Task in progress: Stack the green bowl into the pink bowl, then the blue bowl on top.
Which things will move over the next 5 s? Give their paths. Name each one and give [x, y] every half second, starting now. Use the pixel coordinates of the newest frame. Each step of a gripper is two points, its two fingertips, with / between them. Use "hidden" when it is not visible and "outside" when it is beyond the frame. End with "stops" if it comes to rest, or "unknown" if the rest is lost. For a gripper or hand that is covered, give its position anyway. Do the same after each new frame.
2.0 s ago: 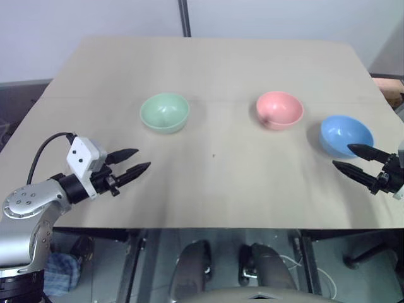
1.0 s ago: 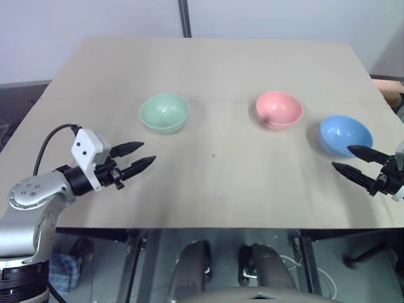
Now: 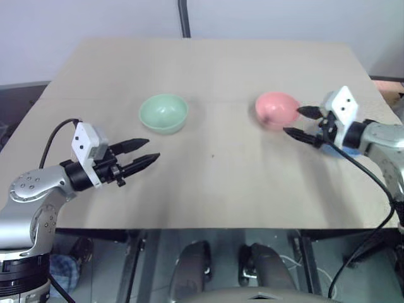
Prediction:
pink bowl: [278, 110] [278, 110] [278, 108] [244, 146] [232, 146] stops
left gripper: [150, 140]/[160, 153] [147, 124]/[158, 139] [145, 121]/[155, 136] [146, 126]/[156, 141] [149, 126]/[158, 141] [149, 125]/[159, 140] [148, 123]/[159, 136] [151, 122]/[162, 135] [165, 116]/[175, 130] [171, 121]/[180, 134] [180, 124]/[184, 129]
right gripper: [297, 110]/[283, 129] [280, 121]/[272, 135] [273, 120]/[269, 125] [246, 162]/[243, 169] [235, 162]/[233, 169] [250, 147]/[245, 159] [268, 127]/[260, 144] [287, 118]/[276, 137] [303, 124]/[291, 141] stops

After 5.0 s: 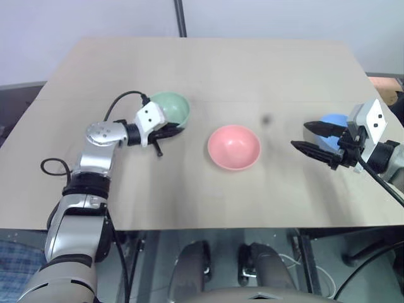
green bowl: [166, 112] [213, 104] [229, 131] [234, 144] stops
blue bowl: [343, 135] [343, 135] [343, 135] [343, 135] [343, 135] [343, 135] [343, 134] [334, 131] [258, 118] [247, 128] [236, 138]
left gripper: [180, 124]/[184, 129] [220, 124]/[223, 130] [238, 137]/[237, 150] [228, 128]/[227, 153] [182, 119]/[186, 141] [145, 112]/[153, 133] [152, 126]/[157, 146] [162, 128]/[166, 149] [171, 127]/[174, 147] [174, 125]/[177, 146] [177, 124]/[181, 144]
right gripper: [303, 124]/[290, 142] [304, 126]/[292, 144] [306, 125]/[293, 143] [309, 125]/[295, 141] [315, 125]/[301, 138] [322, 128]/[307, 139] [331, 136]/[321, 148] [319, 138]/[312, 147] [258, 132]/[248, 143] [250, 132]/[244, 148] [241, 131]/[240, 152]

